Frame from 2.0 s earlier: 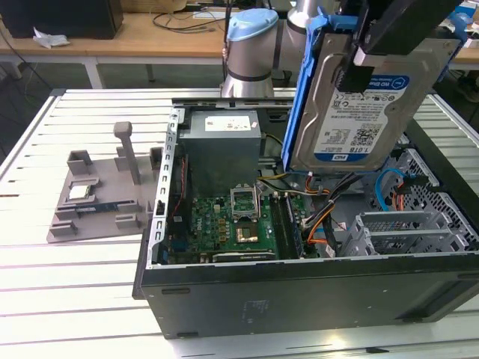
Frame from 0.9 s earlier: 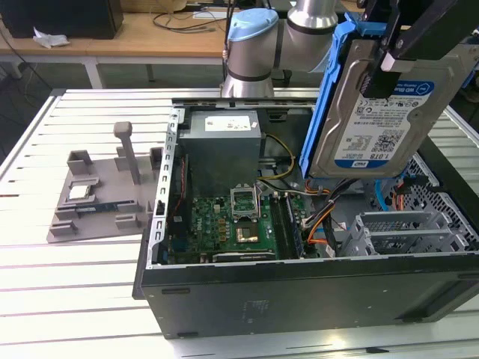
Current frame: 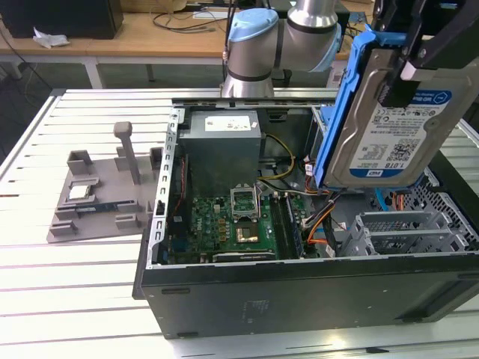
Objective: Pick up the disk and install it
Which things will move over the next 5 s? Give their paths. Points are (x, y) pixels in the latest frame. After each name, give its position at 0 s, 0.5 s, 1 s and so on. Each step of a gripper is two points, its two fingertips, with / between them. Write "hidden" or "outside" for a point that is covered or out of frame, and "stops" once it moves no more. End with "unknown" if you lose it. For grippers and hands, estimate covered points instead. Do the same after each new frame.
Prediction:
hard drive in blue caddy: (403, 116) (407, 121) (415, 125) (424, 128) (428, 133) (431, 138) (433, 144) (435, 150) (440, 154) (445, 159) (451, 164)
black robot gripper: (394, 105)/(387, 96) (398, 111)/(392, 102) (407, 114)/(400, 105) (418, 117)/(410, 108) (422, 122)/(415, 113) (426, 128)/(418, 119) (428, 135)/(420, 126) (431, 142)/(423, 133) (436, 147)/(429, 138) (441, 152)/(434, 143) (447, 157)/(439, 148)

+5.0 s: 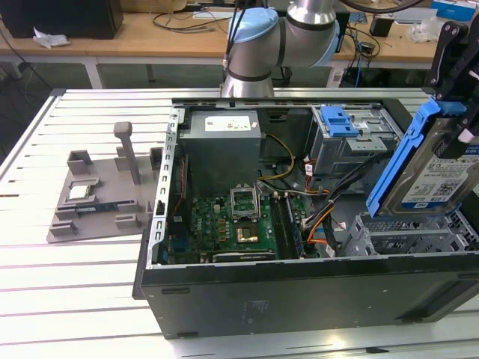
hard drive in blue caddy: (451, 164) (451, 164) (451, 164) (451, 164) (447, 168) (444, 173) (441, 177) (439, 179) stops
black robot gripper: (447, 157)/(439, 148) (447, 157)/(439, 148) (447, 157)/(439, 148) (447, 157)/(439, 148) (444, 162)/(436, 153) (441, 167)/(434, 158) (437, 173)/(431, 164) (436, 175)/(429, 167) stops

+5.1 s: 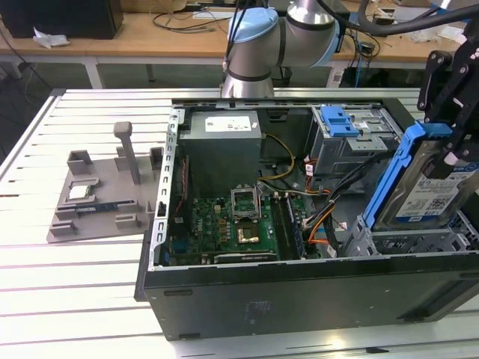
hard drive in blue caddy: (439, 181) (434, 188) (430, 194) (427, 198) (423, 203) (418, 209) (407, 223) (395, 236) (391, 242) stops
black robot gripper: (434, 178)/(427, 169) (428, 185)/(422, 176) (424, 191)/(418, 182) (420, 196)/(414, 187) (416, 201)/(411, 192) (413, 205)/(408, 196) (412, 204)/(406, 194) (411, 202)/(405, 192) (410, 200)/(404, 191) stops

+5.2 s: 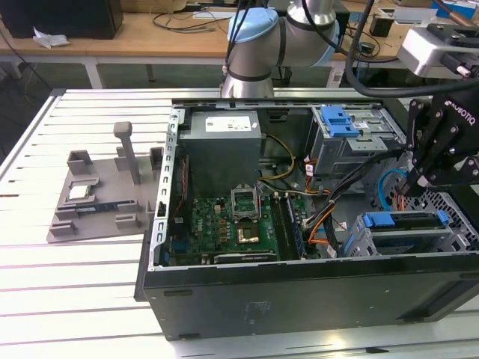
black robot gripper: (411, 196)/(409, 191) (423, 194)/(421, 190) (426, 199)/(424, 195) (427, 202)/(425, 197) (427, 202)/(424, 197) (433, 201)/(431, 196) (437, 194)/(435, 190) (440, 193)/(435, 186) (444, 196)/(431, 182) (445, 198)/(427, 177) (438, 191)/(423, 170)

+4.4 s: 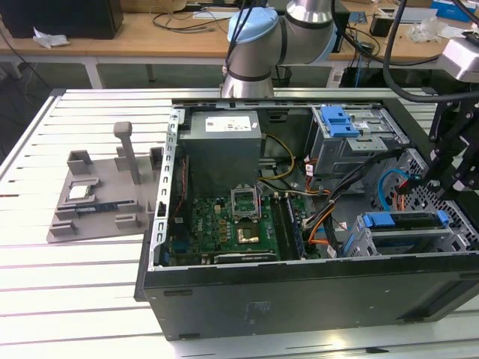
black robot gripper: (447, 199)/(428, 179) (439, 192)/(424, 172) (434, 188)/(420, 168) (431, 188)/(418, 169) (429, 188)/(415, 170) (426, 188)/(413, 172) (425, 186)/(415, 173) (424, 185)/(416, 174) (423, 184)/(417, 176) stops

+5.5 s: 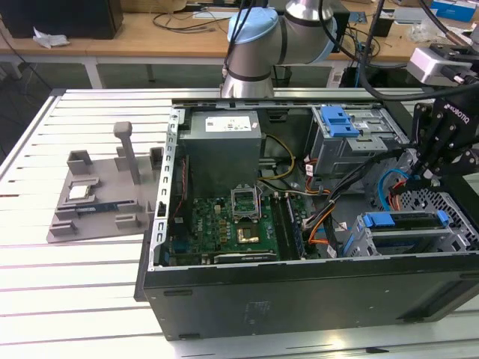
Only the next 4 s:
black power cable connector: (418, 184) (419, 191) (420, 197) (422, 203) (423, 209) stops
black robot gripper: (419, 186)/(415, 180) (420, 193)/(416, 187) (421, 199)/(418, 193) (423, 205)/(419, 199) (425, 211)/(421, 205) stops

